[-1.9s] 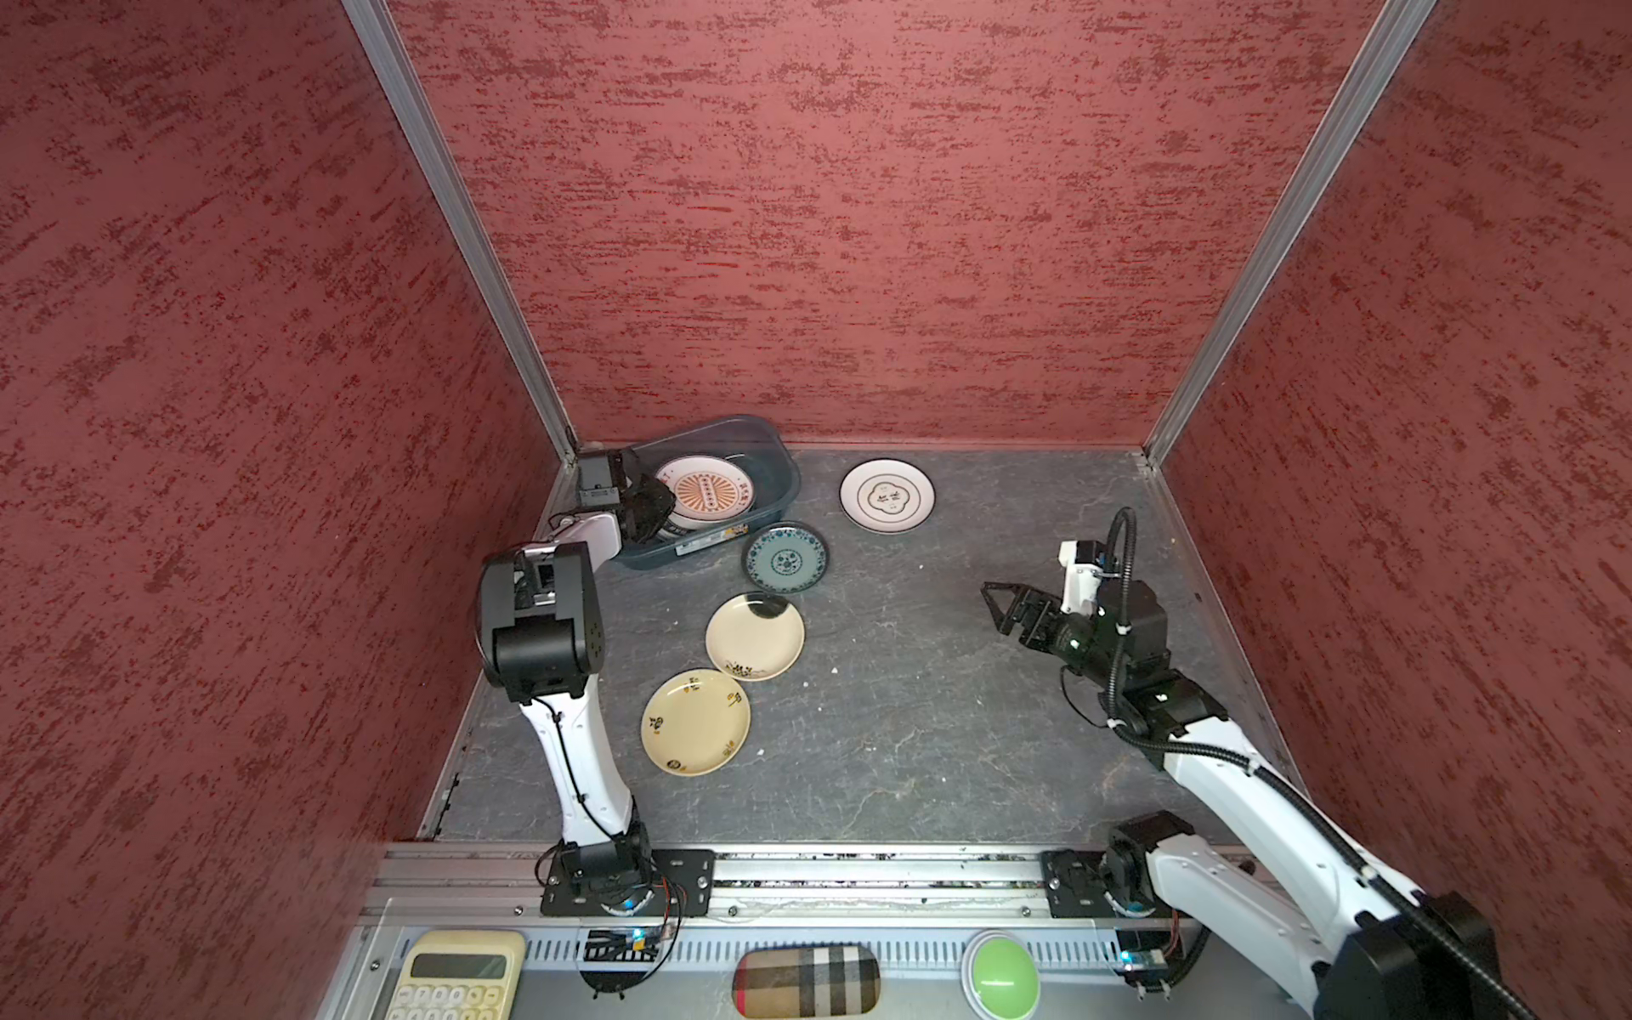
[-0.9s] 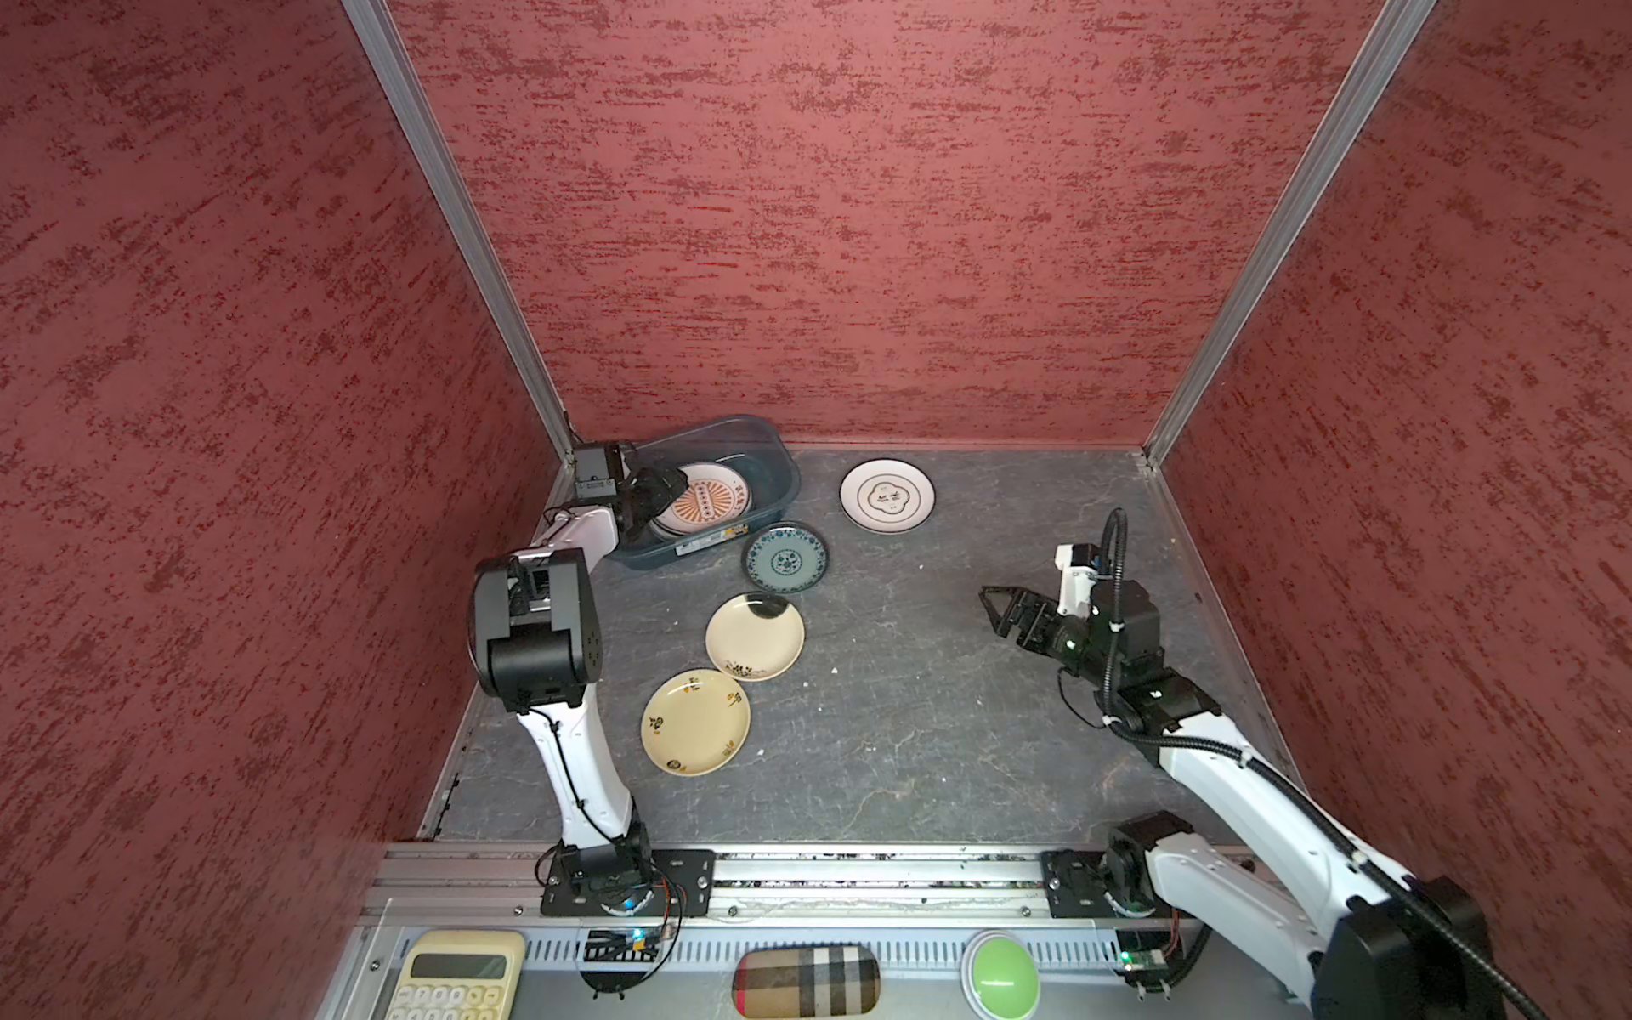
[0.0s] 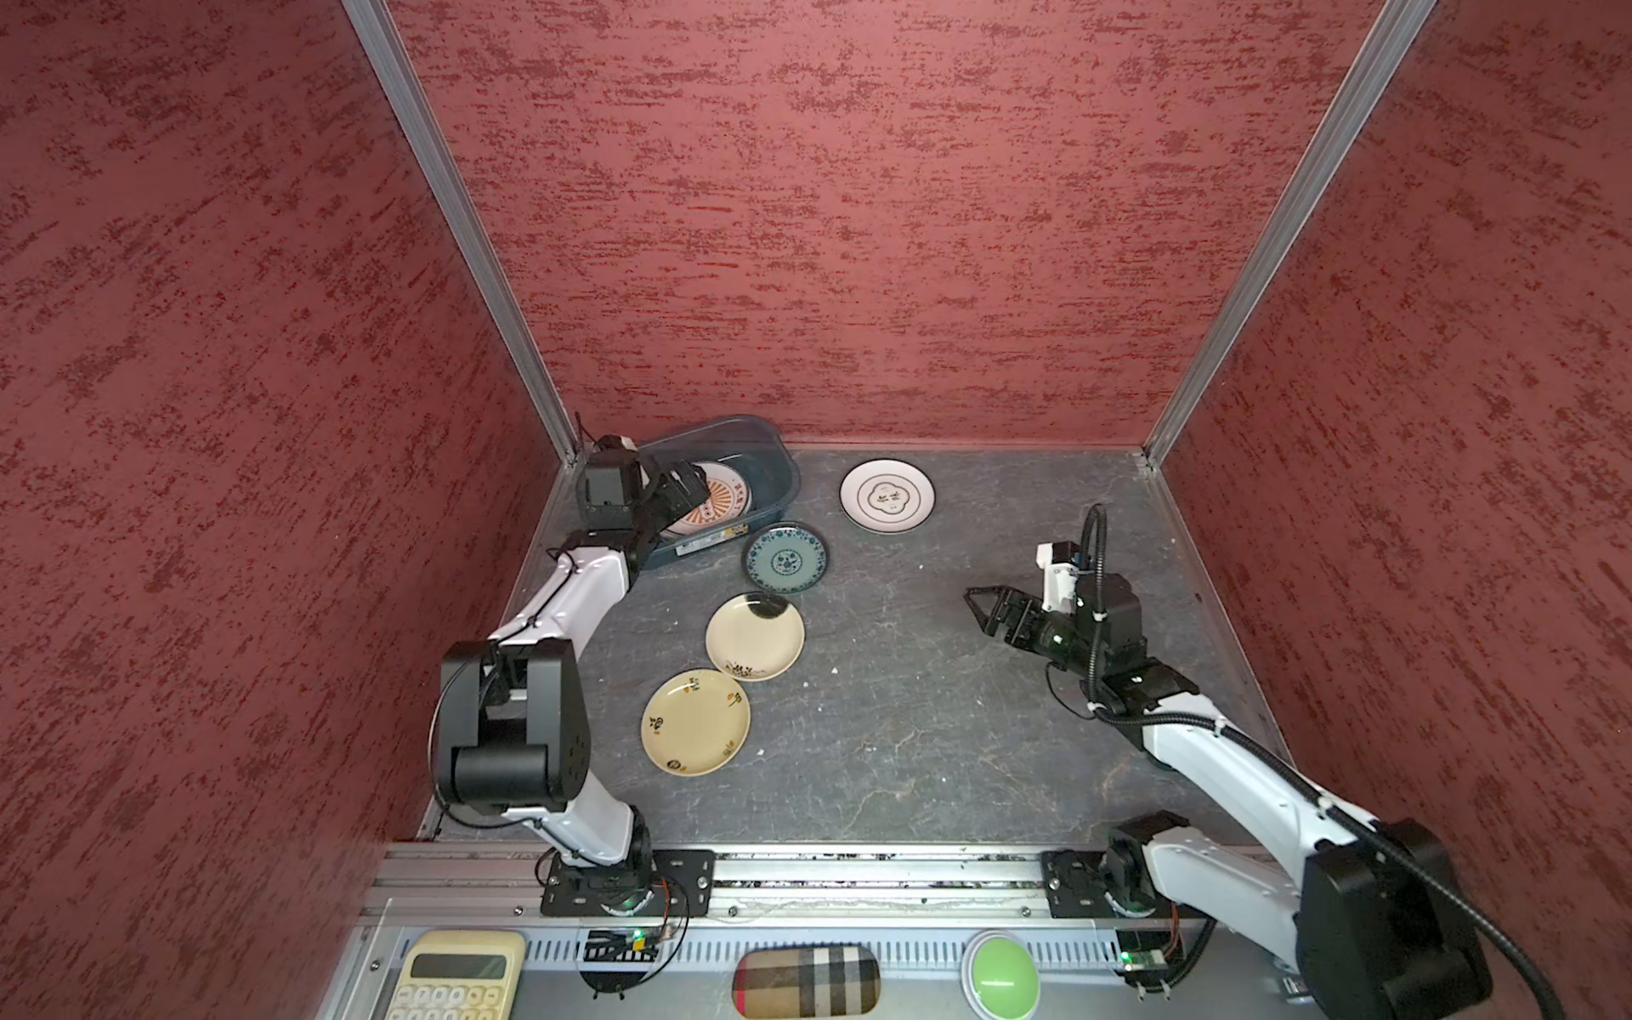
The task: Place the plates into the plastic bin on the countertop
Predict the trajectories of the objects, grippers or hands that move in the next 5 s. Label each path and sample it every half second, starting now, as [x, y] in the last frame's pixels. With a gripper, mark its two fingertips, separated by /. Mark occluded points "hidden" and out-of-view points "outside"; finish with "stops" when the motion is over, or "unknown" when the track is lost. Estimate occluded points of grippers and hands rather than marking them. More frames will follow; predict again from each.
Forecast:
white plate with black rings: [887, 495] [887, 495] [887, 495] [887, 495] [887, 495] [887, 495] [887, 495] [884, 495] [893, 508] [912, 527] [921, 544]
robot's left gripper: [656, 503]/[700, 472] [704, 539]/[751, 516] [732, 575]/[774, 556] [717, 570]/[758, 552] [699, 578]/[741, 558] [698, 580]/[739, 560] [698, 582]/[740, 561] [699, 582]/[740, 561] [710, 582]/[750, 559] [756, 565]/[795, 545] [812, 574]/[849, 559]
robot's right gripper: [967, 593]/[1005, 607] [931, 571]/[966, 587] [907, 531]/[934, 548] [906, 512]/[923, 526] [917, 514]/[926, 523] [921, 513]/[927, 520] [925, 513]/[928, 517] [928, 510]/[929, 511] [937, 525]/[938, 526] [959, 533]/[960, 534] [971, 573]/[971, 574]

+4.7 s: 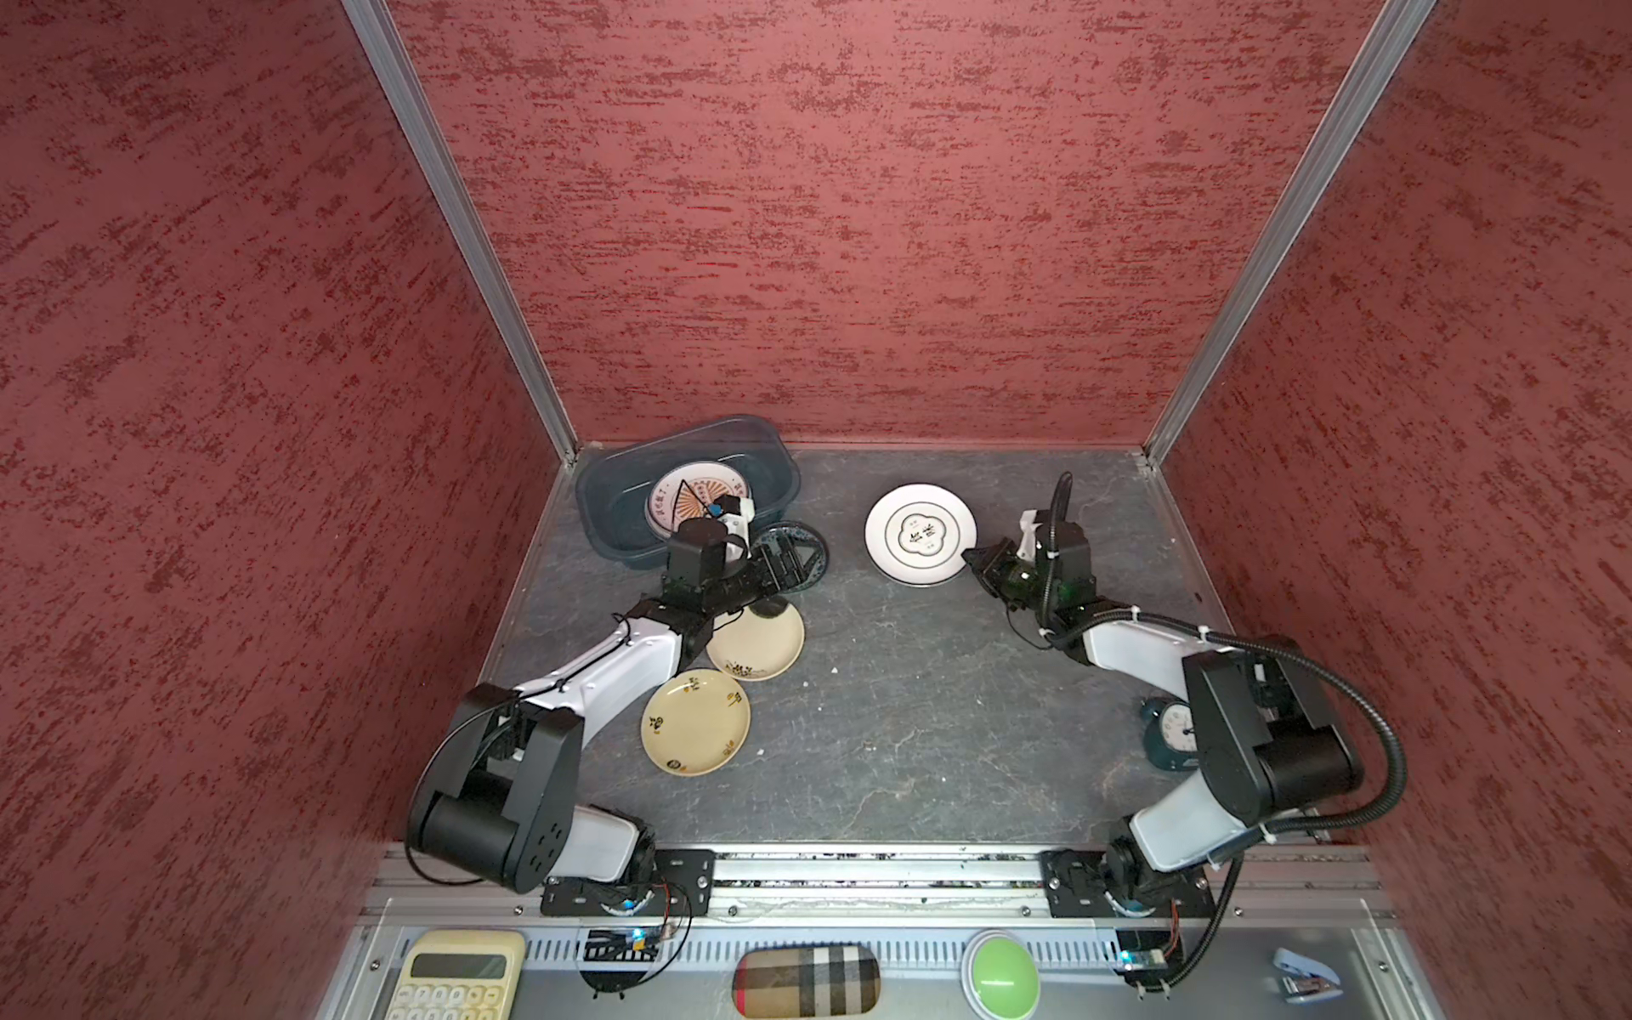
white plate with black rings: [921, 533] [921, 551] [918, 558] [914, 559] [909, 560] [880, 544] [803, 502] [713, 471] [683, 475] [687, 489] [695, 495]
robot's left gripper: [780, 566]/[820, 548] [834, 571]/[865, 559] [862, 571]/[875, 565] [867, 563]/[868, 563] [868, 564]/[868, 564] [840, 554]/[840, 554] [771, 519]/[772, 518] [666, 491]/[667, 490] [648, 496]/[649, 495] [654, 495]/[657, 492] [644, 516]/[680, 483]
robot's right gripper: [968, 552]/[968, 553] [971, 570]/[972, 572] [965, 579]/[966, 580] [960, 581]/[961, 582] [954, 564]/[970, 588] [967, 558]/[989, 582] [971, 566]/[996, 590] [973, 566]/[998, 590] stops

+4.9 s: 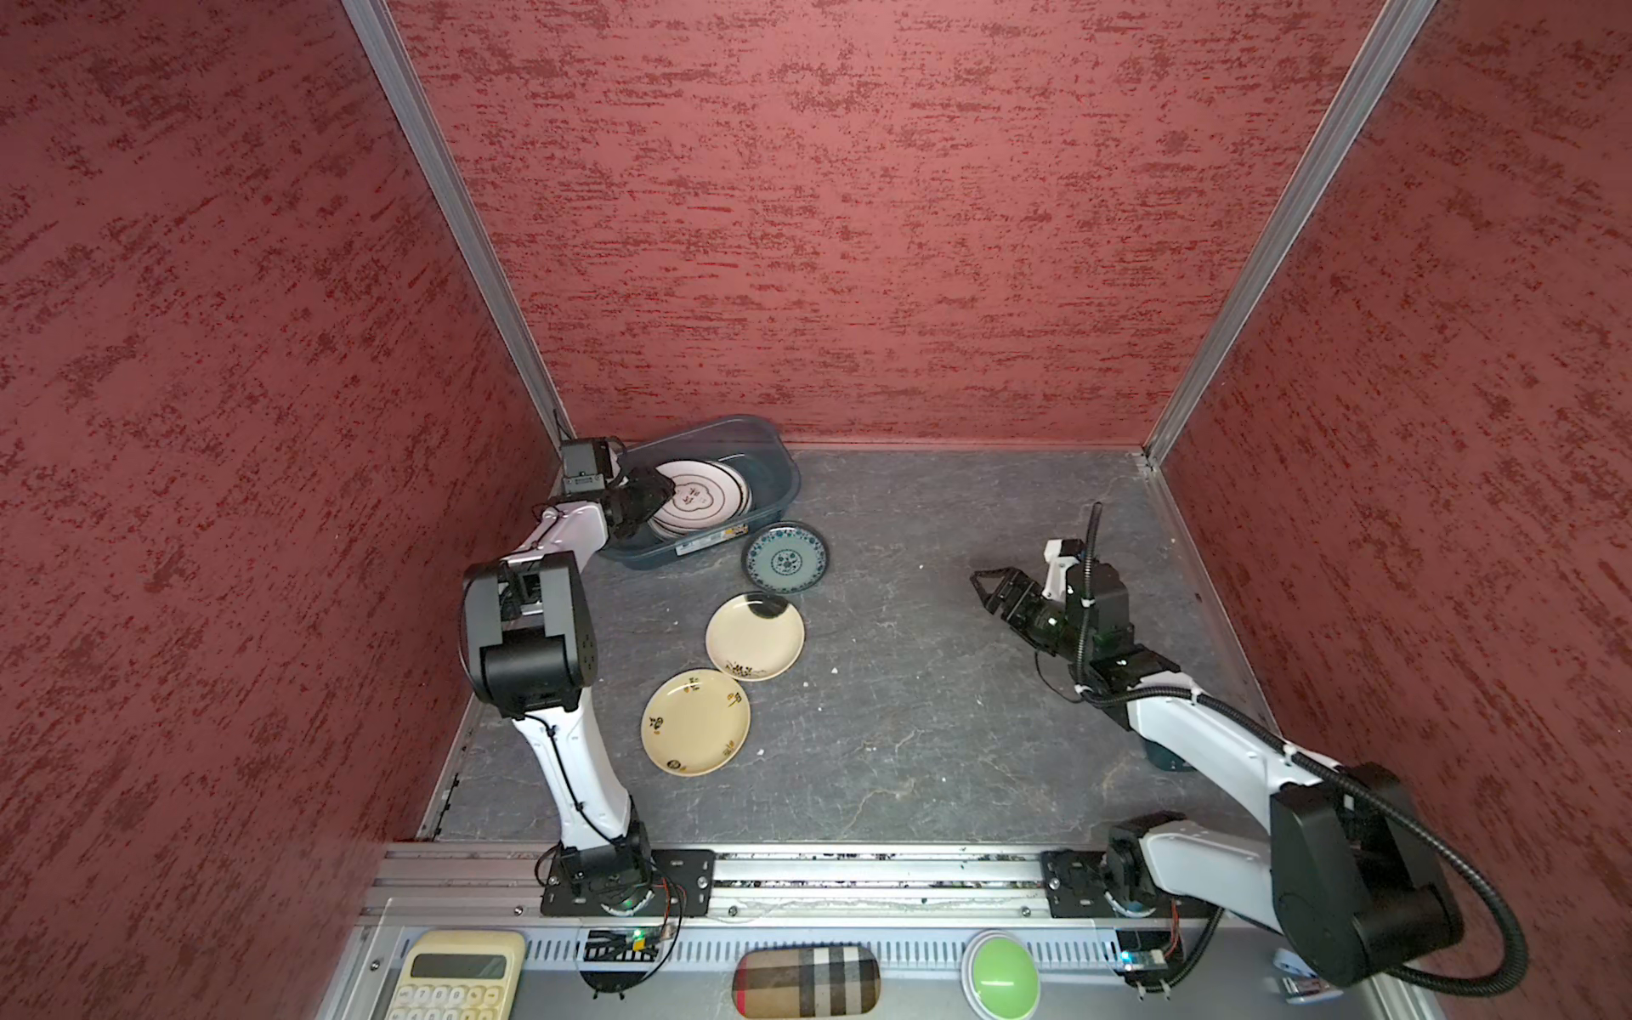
yellow floral plate: [694, 722] [694, 722] [694, 722] [694, 722] [694, 722] [699, 722] [719, 725] [752, 732] [778, 735] [816, 737] [829, 722]
robot's left gripper: [646, 509]/[673, 483] [653, 513]/[693, 481] [653, 552]/[705, 523] [644, 641]/[699, 606] [639, 713]/[696, 673] [642, 741]/[697, 699] [672, 718]/[715, 682] [705, 722]/[737, 696] [732, 728]/[765, 707] [772, 719]/[792, 709] [794, 716]/[799, 714]

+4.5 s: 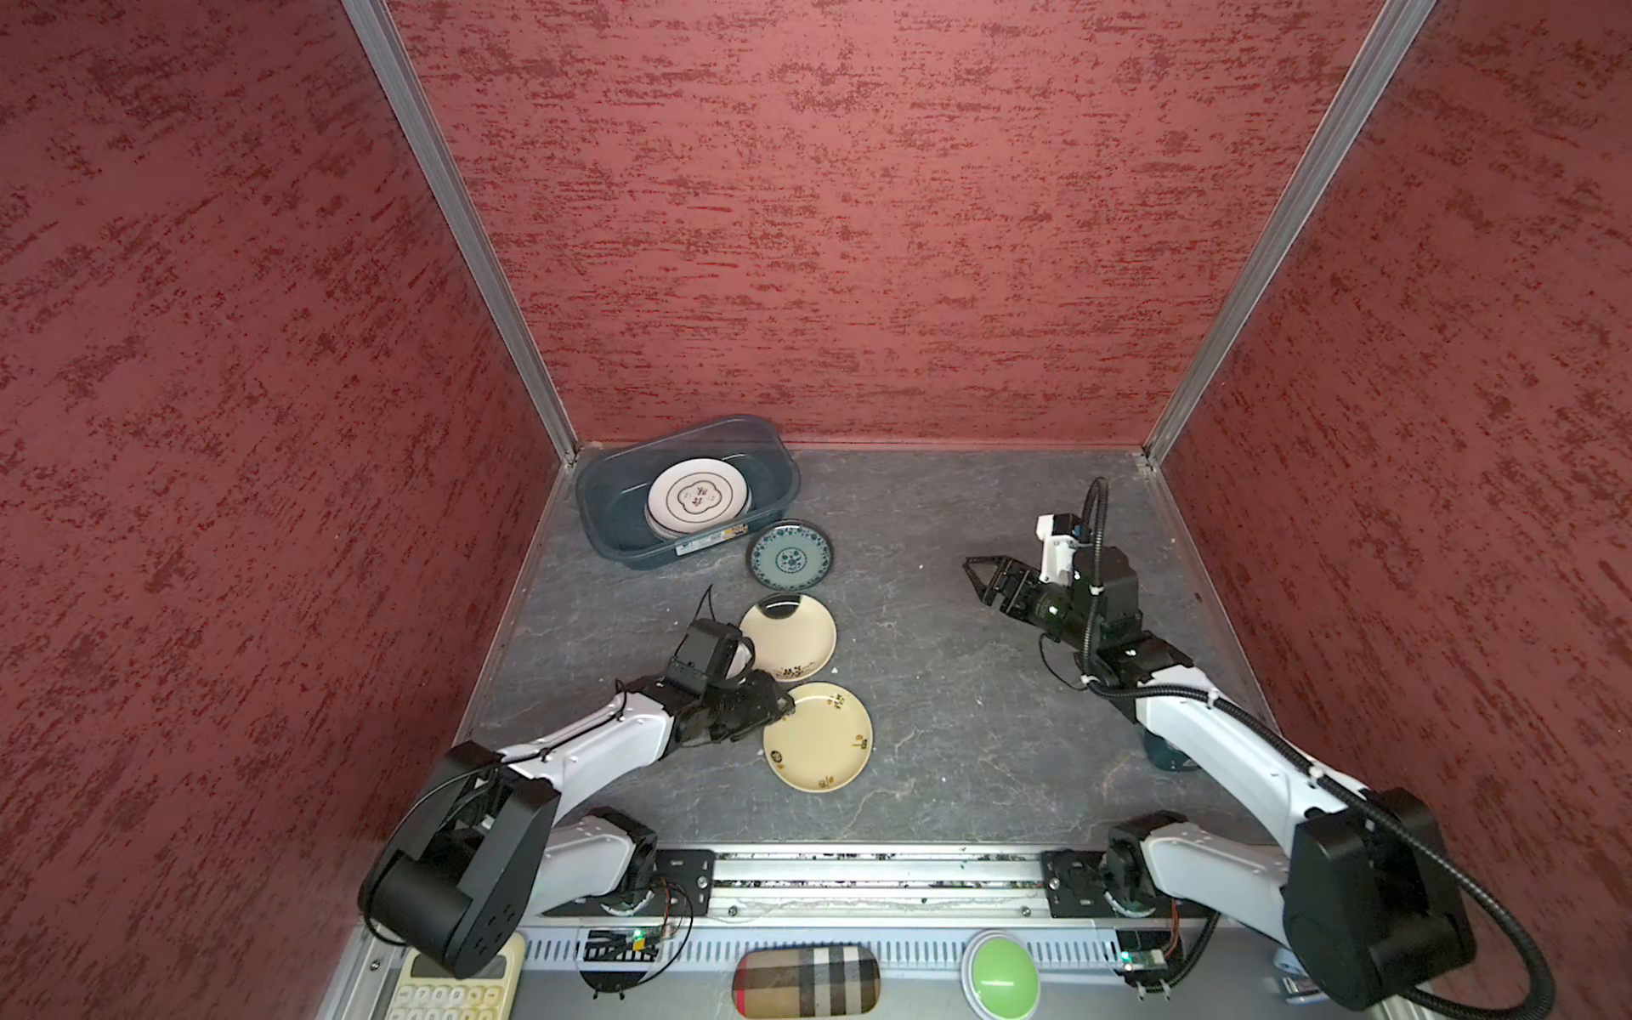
yellow floral plate: [816, 737] [829, 722] [842, 708] [856, 688] [871, 644] [854, 585] [789, 511] [726, 466] [690, 465] [690, 474] [694, 490]
robot's left gripper: [772, 719]/[792, 709] [794, 716]/[799, 714] [798, 716]/[800, 715] [807, 695]/[808, 694] [829, 649]/[830, 648] [815, 590]/[816, 590] [764, 520]/[765, 519] [670, 476]/[671, 475] [651, 479]/[652, 479] [656, 482]/[657, 482] [635, 500]/[684, 476]
robot's right gripper: [966, 562]/[1000, 577] [964, 564]/[999, 580] [962, 565]/[997, 580] [937, 584]/[972, 588] [935, 589]/[970, 595] [935, 584]/[970, 590] [931, 588]/[962, 596] [936, 591]/[967, 597] [938, 597]/[970, 602] stops

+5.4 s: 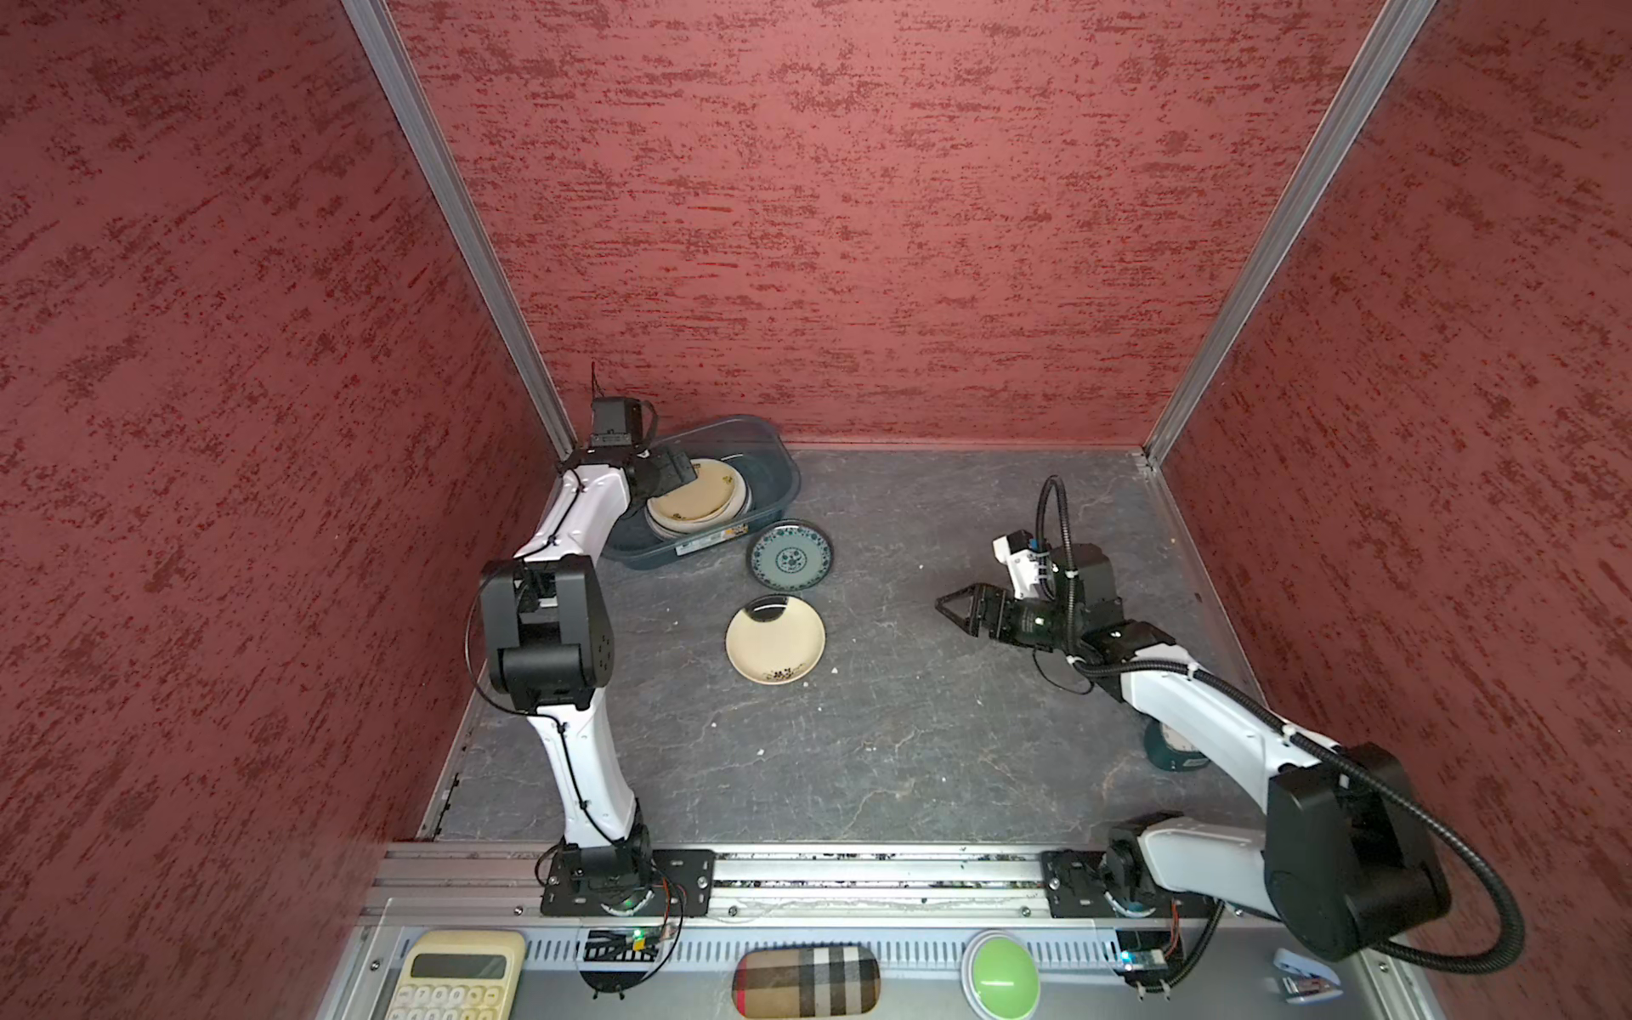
cream plate with dark patch: [775, 640] [775, 640] [775, 640] [775, 640] [776, 640] [778, 640] [778, 640] [785, 635] [788, 625] [788, 612] [790, 597]
robot's left gripper: [634, 492]/[684, 468] [654, 508]/[708, 482] [684, 599]/[735, 574] [712, 645]/[756, 617] [728, 645]/[757, 621] [727, 651]/[749, 633] [733, 647]/[744, 639] [746, 641]/[747, 641] [743, 632]/[744, 631] [745, 620]/[745, 619] [746, 610]/[747, 609]
robot's right gripper: [937, 604]/[970, 613] [934, 598]/[965, 610] [928, 591]/[956, 607] [916, 580]/[942, 599] stops

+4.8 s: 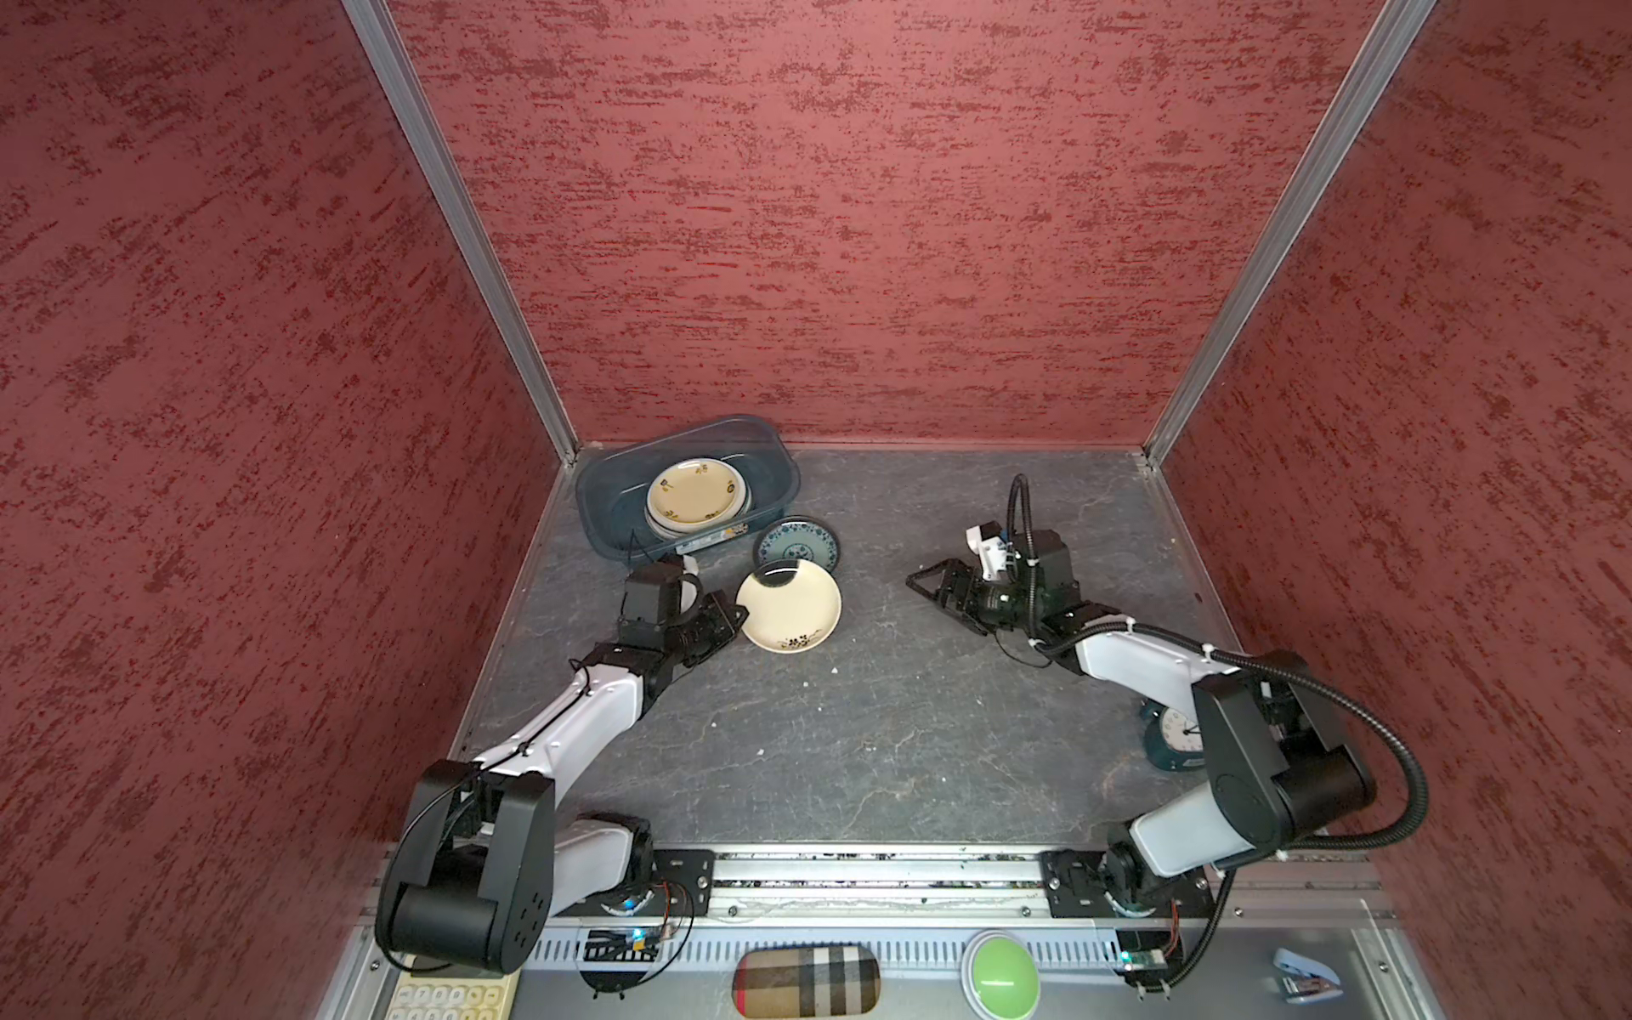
cream plate with dark patch: [788, 604] [793, 585] [788, 551] [766, 500] [737, 480] [710, 482] [691, 486] stops
robot's left gripper: [745, 614]/[746, 613] [749, 591]/[750, 590] [745, 562]/[746, 562] [725, 509]/[726, 508] [695, 489]/[696, 488] [670, 482]/[671, 481] [651, 495]/[652, 495] [656, 495]/[659, 493] [656, 504]/[675, 491] [669, 500]/[688, 488] [672, 512]/[694, 498]
robot's right gripper: [909, 580]/[935, 601] [917, 569]/[944, 587] [924, 568]/[953, 583] [935, 569]/[967, 583] [947, 579]/[986, 588] [961, 595]/[1004, 601] stops

